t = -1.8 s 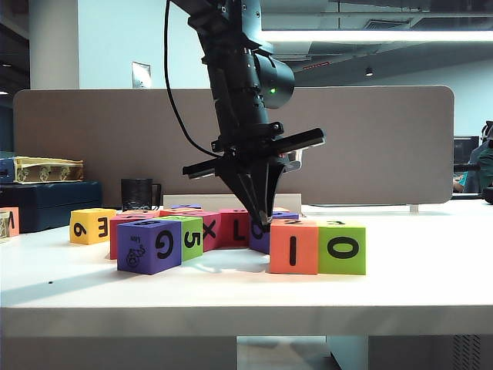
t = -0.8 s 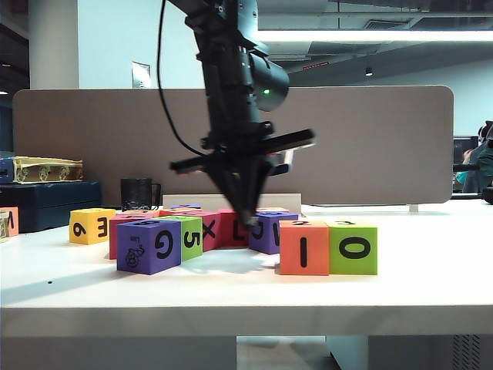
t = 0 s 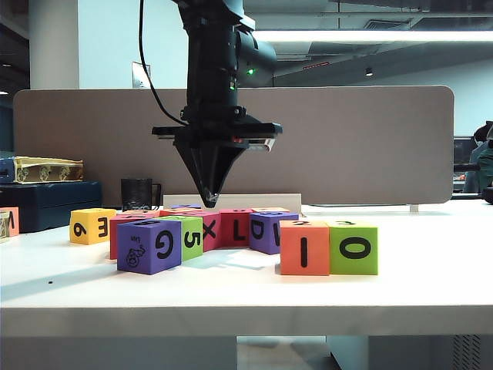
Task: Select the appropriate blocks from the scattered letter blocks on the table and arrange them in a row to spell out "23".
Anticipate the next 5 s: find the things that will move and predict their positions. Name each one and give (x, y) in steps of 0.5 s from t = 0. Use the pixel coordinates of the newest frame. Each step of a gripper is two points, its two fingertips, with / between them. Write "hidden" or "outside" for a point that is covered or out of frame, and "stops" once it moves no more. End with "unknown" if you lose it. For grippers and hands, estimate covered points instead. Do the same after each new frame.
robot's left gripper: (210, 207)/(211, 208) (215, 190)/(217, 190) (276, 142)/(278, 142) (282, 52)/(284, 51) (278, 35)/(280, 34) outside outside outside outside outside/(0, 18) outside/(0, 18)

